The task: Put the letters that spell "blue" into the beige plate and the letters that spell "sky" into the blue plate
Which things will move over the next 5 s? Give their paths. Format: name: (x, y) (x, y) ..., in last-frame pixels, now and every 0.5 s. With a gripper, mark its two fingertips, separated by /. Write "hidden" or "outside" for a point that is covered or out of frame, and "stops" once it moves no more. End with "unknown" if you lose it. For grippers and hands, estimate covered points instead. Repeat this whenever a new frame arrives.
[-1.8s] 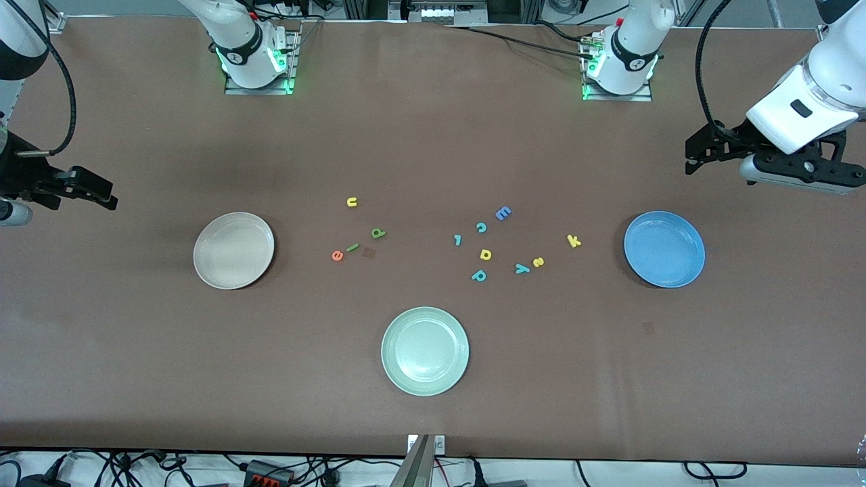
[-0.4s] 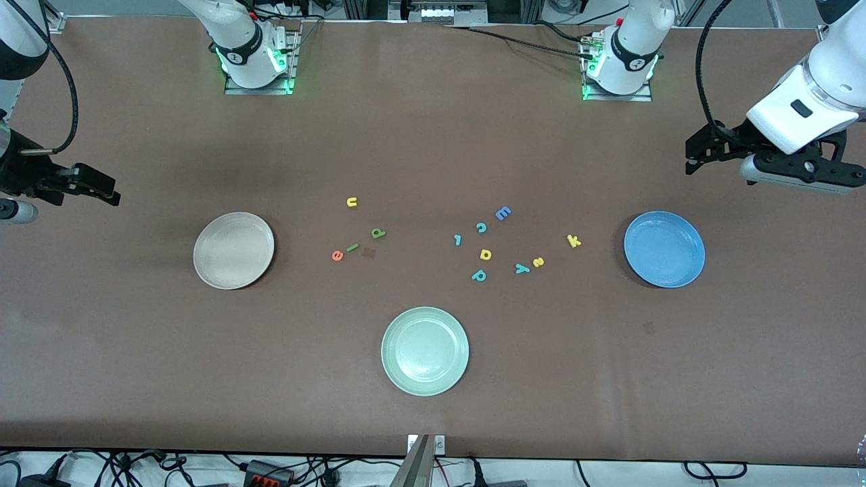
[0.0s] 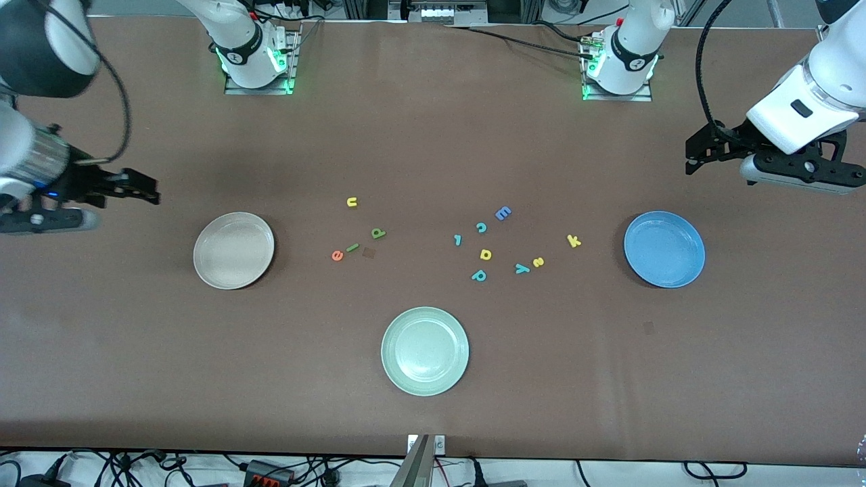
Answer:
robot's left gripper: (688, 171)/(745, 180) (689, 171)/(745, 180) (663, 177)/(713, 187) (597, 213)/(638, 229) (571, 233)/(600, 262) (551, 244)/(570, 277) (538, 239)/(552, 271) (525, 241)/(535, 273) (529, 245)/(538, 274) (538, 262)/(540, 270) (551, 256)/(554, 264)
robot's right gripper: (104, 204)/(153, 200) (203, 220)/(246, 210) (269, 228)/(309, 222) (296, 232)/(333, 231) (317, 242)/(347, 244) (319, 249)/(342, 254) (321, 249)/(341, 254) (324, 251)/(344, 256) (325, 255)/(345, 260) stops

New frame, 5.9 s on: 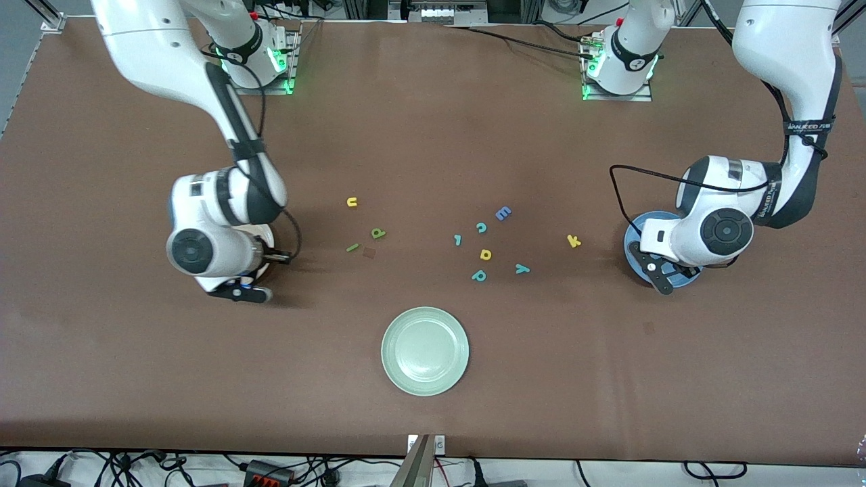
robot's left gripper: (660, 250)/(665, 257) (647, 245)/(661, 263) (617, 229)/(642, 258) (592, 228)/(624, 247) (570, 236)/(606, 234) (564, 245)/(598, 237) (562, 245)/(582, 240) (566, 244)/(575, 242) (593, 246)/(602, 245) (631, 243)/(640, 244) (633, 245)/(649, 246)
robot's right gripper: (266, 254)/(278, 256) (230, 246)/(242, 247) (241, 250)/(272, 255) (299, 247)/(331, 261) (334, 241)/(359, 262) (337, 243)/(355, 260) (346, 244)/(359, 256) (352, 250)/(354, 253) (337, 252)/(340, 254) (257, 249)/(261, 250) (226, 245)/(230, 246)

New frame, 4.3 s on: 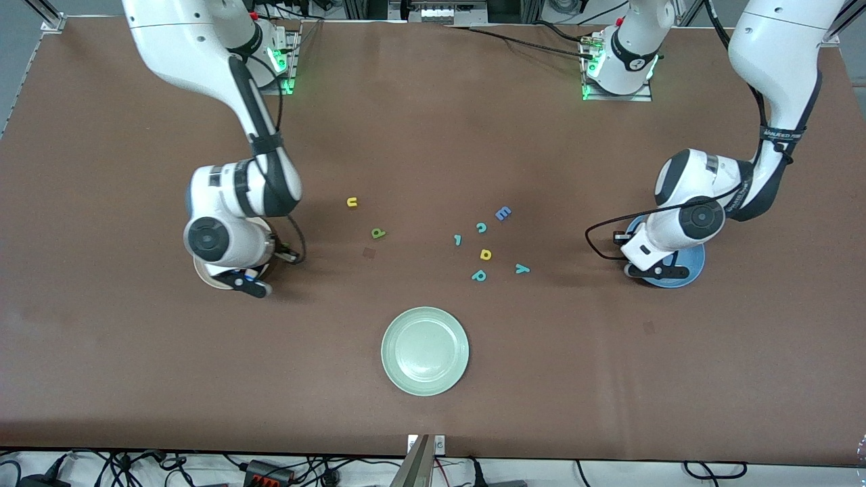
robot's left gripper: (625, 243)/(635, 243) (634, 244)/(644, 245) (624, 245)/(656, 248) (566, 237)/(602, 253) (532, 245)/(557, 271) (519, 245)/(537, 275) (519, 248)/(531, 280) (521, 256)/(526, 278) (519, 265)/(522, 275) (533, 268)/(536, 277) (616, 264)/(621, 274)
robot's right gripper: (282, 250)/(286, 251) (231, 246)/(235, 247) (220, 246)/(229, 248) (234, 232)/(270, 233) (294, 222)/(329, 218) (326, 206)/(360, 204) (334, 201)/(366, 201) (337, 204)/(362, 205) (348, 204)/(357, 205) (343, 210)/(353, 211) (259, 245)/(269, 245)

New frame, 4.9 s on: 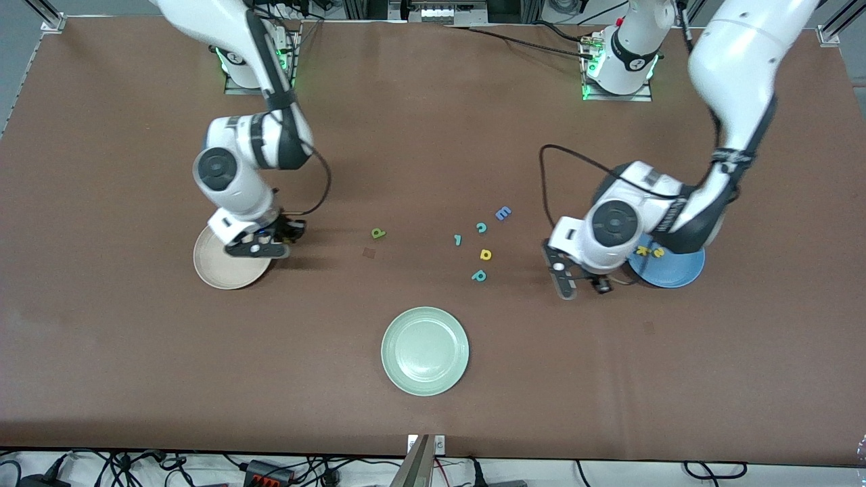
robot's left gripper: (589, 266)/(593, 276) (671, 256)/(677, 265) (668, 237)/(682, 259) (642, 222)/(669, 252) (652, 233)/(684, 263) (667, 223)/(713, 246) (679, 221)/(730, 226) (712, 192)/(767, 193) (707, 190)/(761, 192) stops
robot's right gripper: (280, 240)/(290, 240) (238, 246)/(248, 246) (242, 246)/(256, 246) (260, 250)/(296, 243) (326, 240)/(361, 230) (364, 238)/(396, 226) (367, 237)/(396, 228) (372, 236)/(394, 230) (375, 236)/(390, 232) (376, 236)/(389, 233) (336, 251)/(350, 249)

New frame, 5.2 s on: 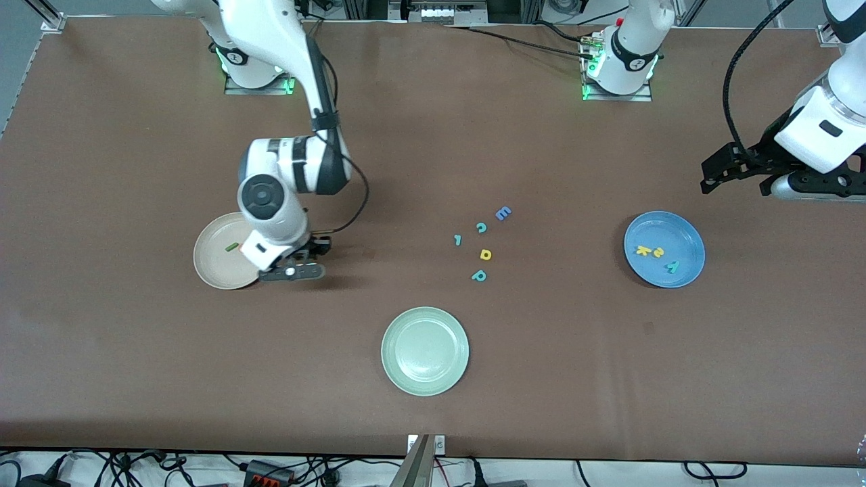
robot's right gripper: (297, 257)/(312, 256) (232, 252)/(246, 251) (222, 249)/(245, 247) (197, 248)/(236, 246) (192, 255)/(232, 256) (184, 260)/(226, 262) (99, 238)/(148, 237) (40, 203)/(90, 205) (27, 195)/(84, 199) (35, 191)/(89, 195) (41, 171)/(95, 175)

